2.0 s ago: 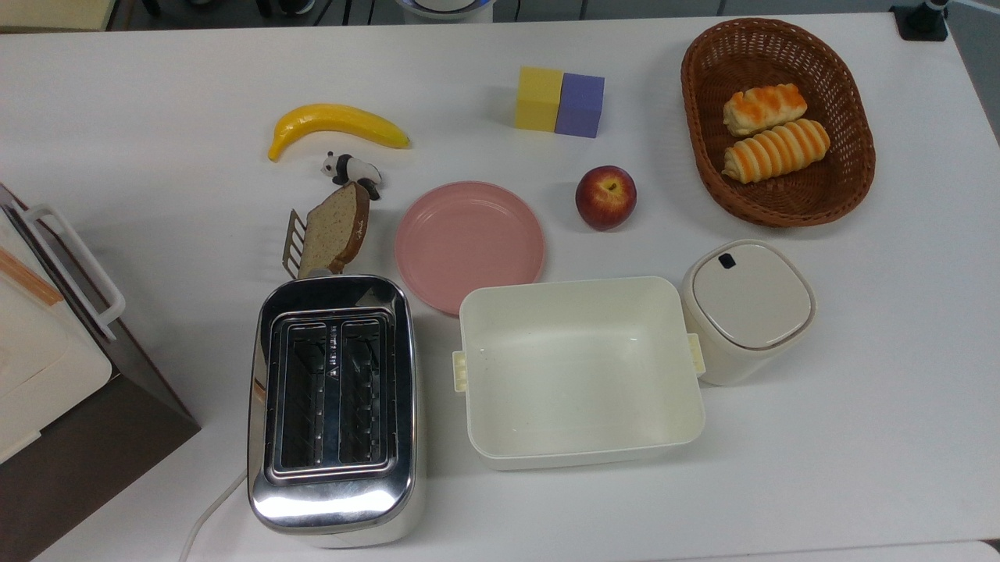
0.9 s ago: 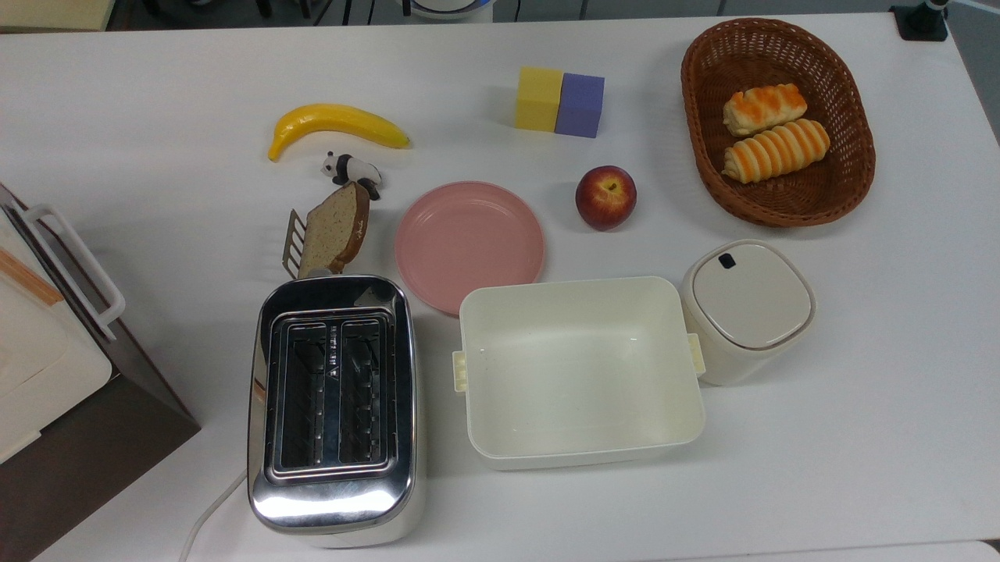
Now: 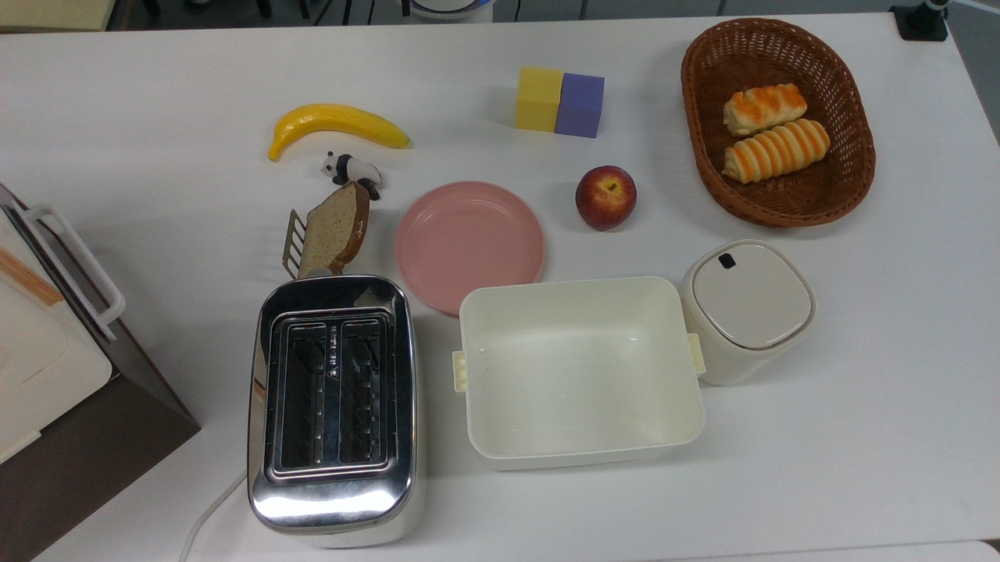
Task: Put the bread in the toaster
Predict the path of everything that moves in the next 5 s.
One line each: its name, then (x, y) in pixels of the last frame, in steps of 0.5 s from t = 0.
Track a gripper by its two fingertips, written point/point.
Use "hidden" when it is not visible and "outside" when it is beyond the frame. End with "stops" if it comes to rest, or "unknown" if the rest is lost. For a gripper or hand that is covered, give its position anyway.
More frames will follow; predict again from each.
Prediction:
slice of bread: (334, 233) (334, 233) (334, 233) (334, 233) (334, 233) (334, 233) (334, 233) (334, 233) (324, 234) (317, 236) (309, 235)
gripper: (310, 11)/(401, 8) (311, 14)/(402, 10) (304, 70)/(394, 67) (298, 151)/(381, 149) (280, 153)/(359, 153) (295, 190)/(370, 189) (298, 201)/(372, 199) (300, 202)/(374, 200) (312, 205)/(364, 203) (334, 208)/(343, 208) (323, 206)/(330, 206)

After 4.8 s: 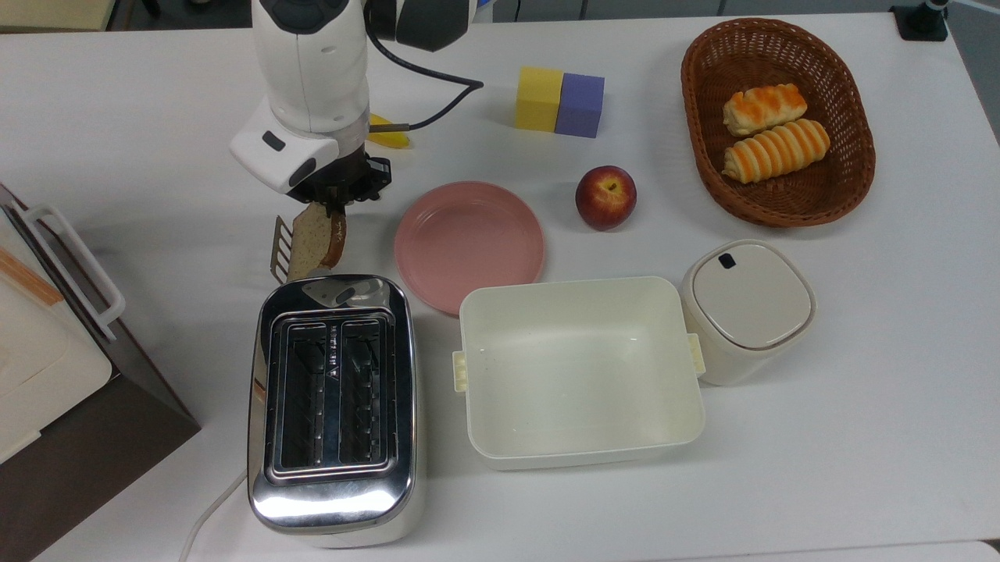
slice of bread: (317, 237) (300, 232) (274, 229) (256, 239) (252, 250) (344, 277) (341, 332) (362, 338) (380, 342) (382, 346) (375, 372)
gripper: (334, 210)/(341, 210) (307, 195)/(315, 195) (285, 178)/(293, 179) (252, 197)/(261, 197) (261, 180)/(271, 180) (350, 207)/(359, 206) (348, 259)/(357, 258) (366, 265)/(375, 263) (384, 271)/(393, 270) (378, 279)/(401, 275) (349, 277)/(422, 264)

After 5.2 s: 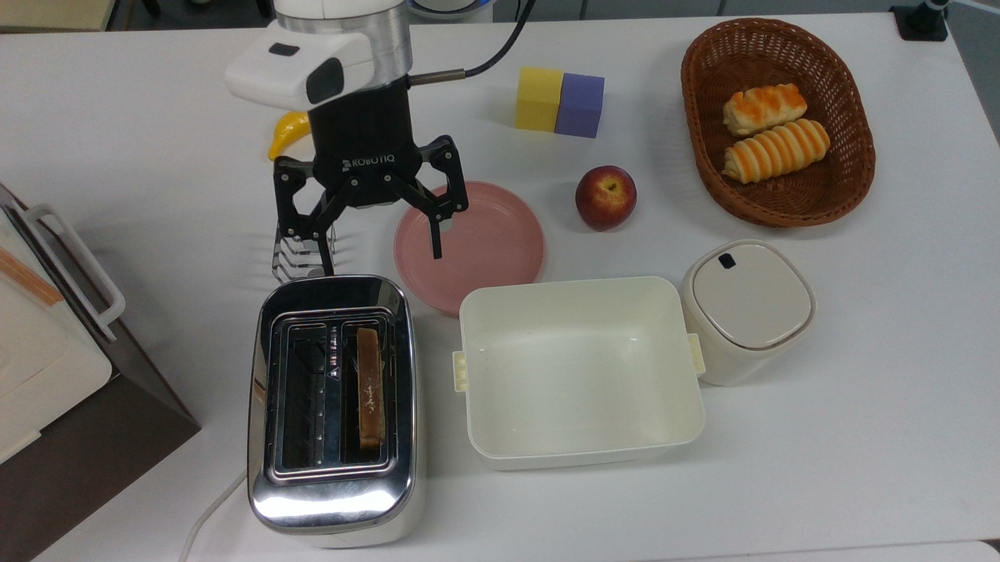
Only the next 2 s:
gripper: (333, 270)/(433, 254) (267, 157)/(371, 147) (238, 85)/(340, 81) (252, 32)/(352, 24) (297, 40)/(394, 23)

